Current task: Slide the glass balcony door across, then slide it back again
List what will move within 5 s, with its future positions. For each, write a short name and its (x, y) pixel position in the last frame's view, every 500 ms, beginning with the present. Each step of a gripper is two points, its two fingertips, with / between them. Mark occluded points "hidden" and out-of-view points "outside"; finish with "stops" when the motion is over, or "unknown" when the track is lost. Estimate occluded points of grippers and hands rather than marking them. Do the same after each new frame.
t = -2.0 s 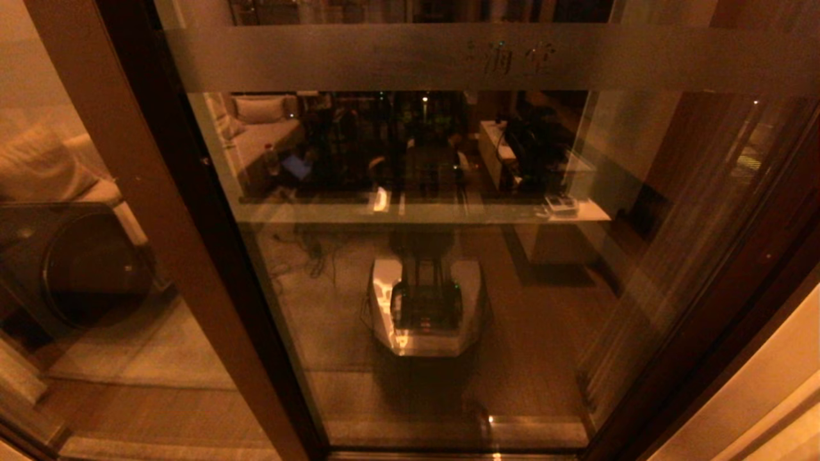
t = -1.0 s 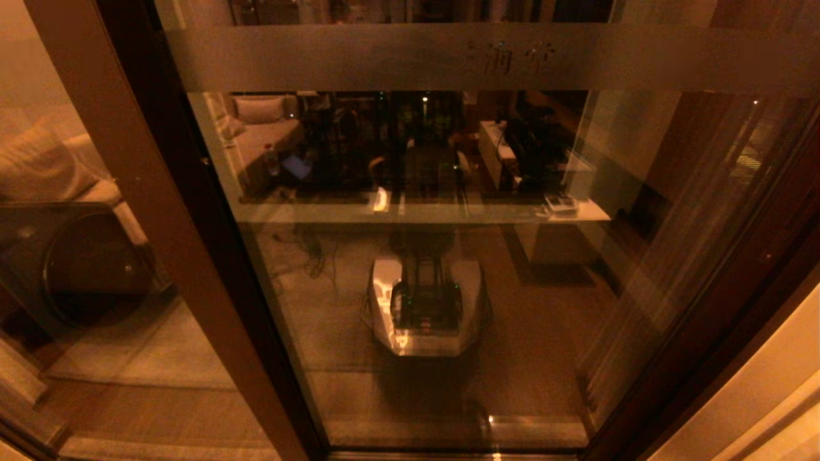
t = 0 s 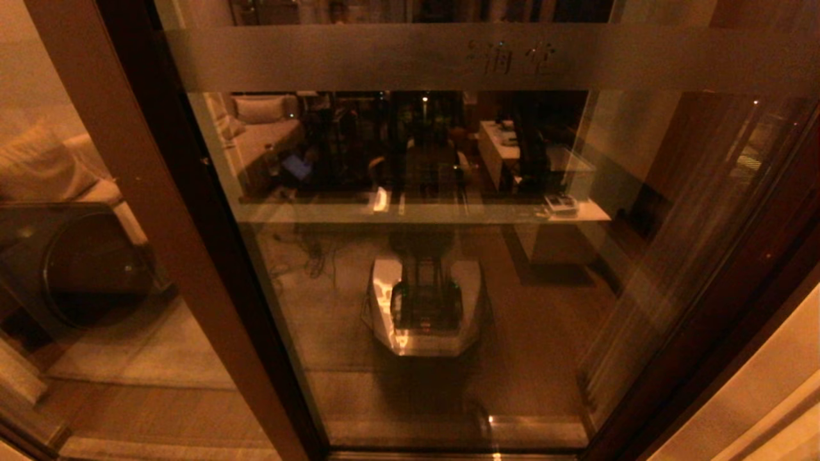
robot's right gripper: outside outside outside outside outside outside outside (803, 204)/(805, 204) (783, 207)/(785, 207) (771, 202)/(773, 202) (765, 206)/(767, 206)

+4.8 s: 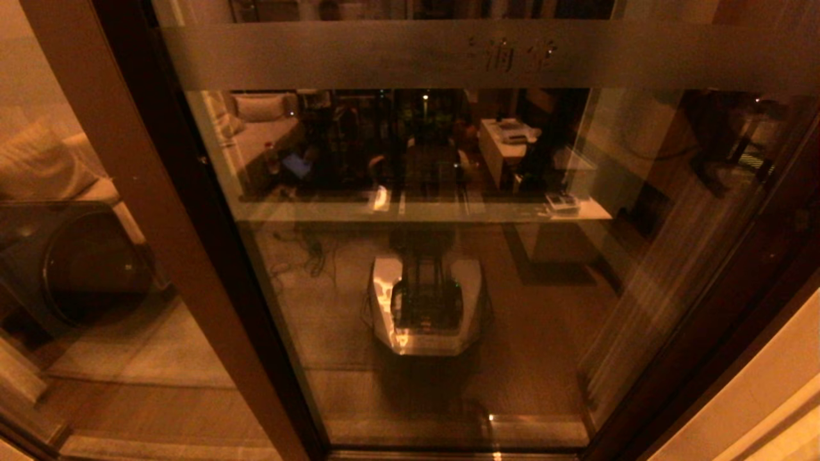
robot's right gripper: (768, 206)/(770, 206) (757, 206)/(758, 206) (750, 204)/(752, 204) (744, 206)/(746, 206) (734, 206)/(737, 206) (730, 207)/(732, 207) (730, 206)/(732, 206) (746, 200)/(748, 200) (749, 204)/(752, 204) (753, 206)/(755, 205) (747, 208)/(749, 208)

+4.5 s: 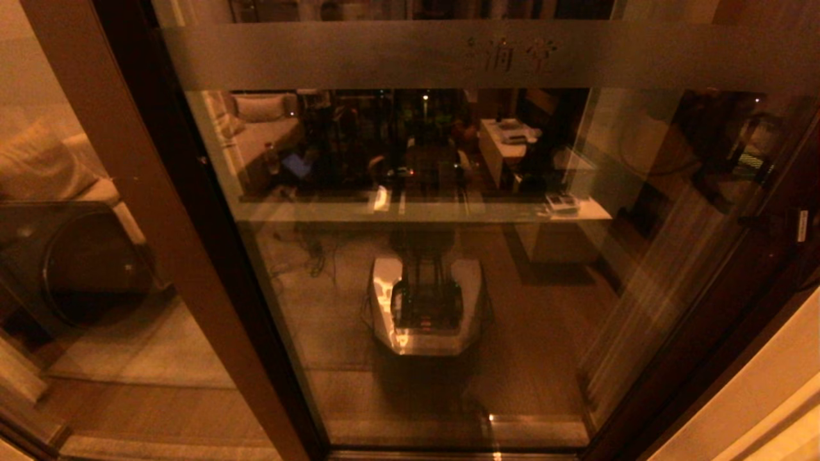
sliding glass door: (482, 205) (482, 205) (482, 205) (482, 205) (482, 205) (473, 205) (457, 205) stops
robot's right gripper: (753, 206)/(755, 206) (746, 208)/(748, 208) (730, 211)/(732, 211) (723, 211)/(725, 211) (719, 211)/(720, 211) (714, 212)/(716, 212) (713, 212)/(715, 212) (709, 219)/(711, 219) (713, 214)/(715, 214) (741, 212)/(744, 212) (758, 211)/(760, 211)

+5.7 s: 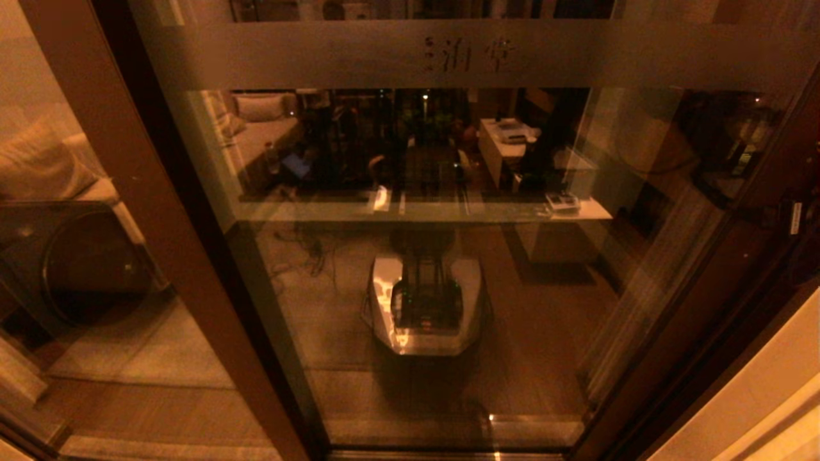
sliding glass door: (457, 205) (457, 205) (454, 205) (450, 205) (440, 205) (424, 206) (414, 206) stops
robot's right gripper: (744, 198)/(747, 198) (729, 200)/(730, 200) (718, 197)/(720, 197) (710, 198)/(712, 198) (702, 201)/(704, 201) (698, 205)/(699, 204) (687, 209)/(688, 208) (705, 203)/(707, 202) (749, 187)/(751, 186) (785, 161)/(787, 161) (736, 168)/(738, 168)

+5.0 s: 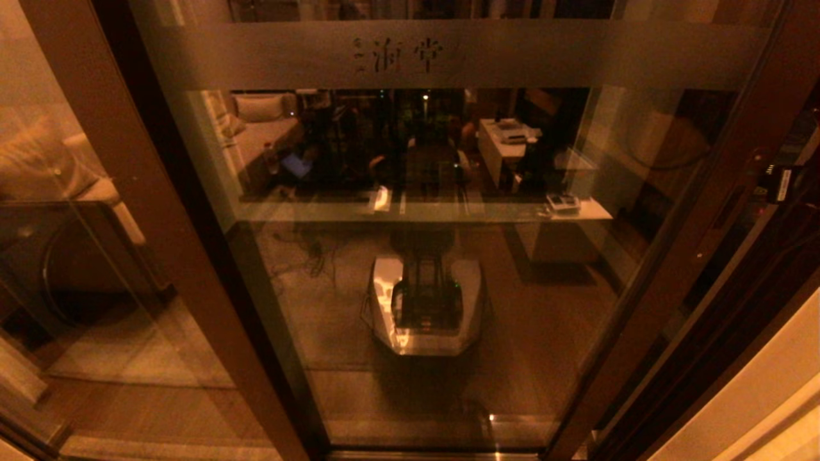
sliding glass door: (414, 206) (414, 206) (410, 206) (399, 206) (378, 207) (363, 207) (354, 207) (344, 208) (334, 209) (323, 209) (308, 209)
robot's right gripper: (736, 168)/(738, 168) (705, 168)/(707, 168) (698, 168)/(700, 168) (682, 170)/(684, 170) (673, 171)/(675, 171) (652, 176)/(654, 176) (640, 175)/(642, 175) (626, 177)/(627, 177) (616, 178)/(618, 177) (602, 177)/(603, 177) (589, 178)/(591, 178)

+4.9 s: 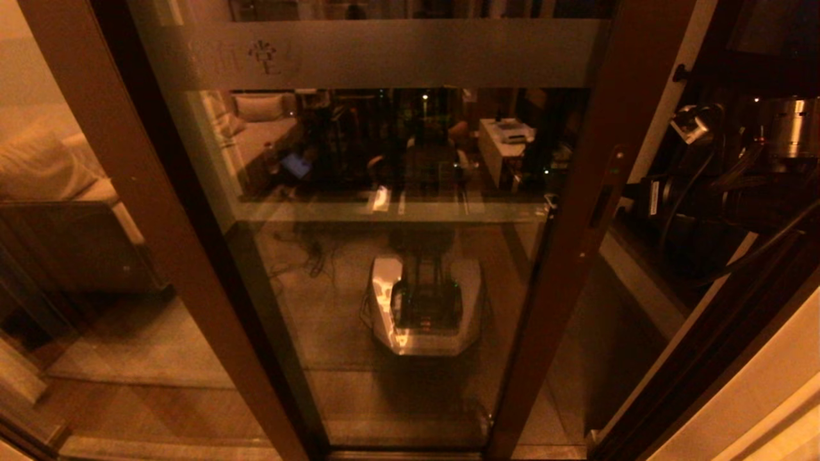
sliding glass door: (309, 209) (300, 210) (296, 210) (283, 211) (270, 211) (267, 211) (263, 211) (249, 212) (234, 213) (226, 213) (225, 213)
robot's right gripper: (591, 178)/(593, 178) (577, 177)/(579, 176) (564, 175)/(566, 174) (555, 177)/(557, 177) (543, 180)/(545, 179) (531, 180)/(533, 179) (518, 180)/(520, 180) (506, 185)/(507, 184) (486, 186)/(487, 185) (486, 189)/(488, 188) (525, 177)/(527, 176)

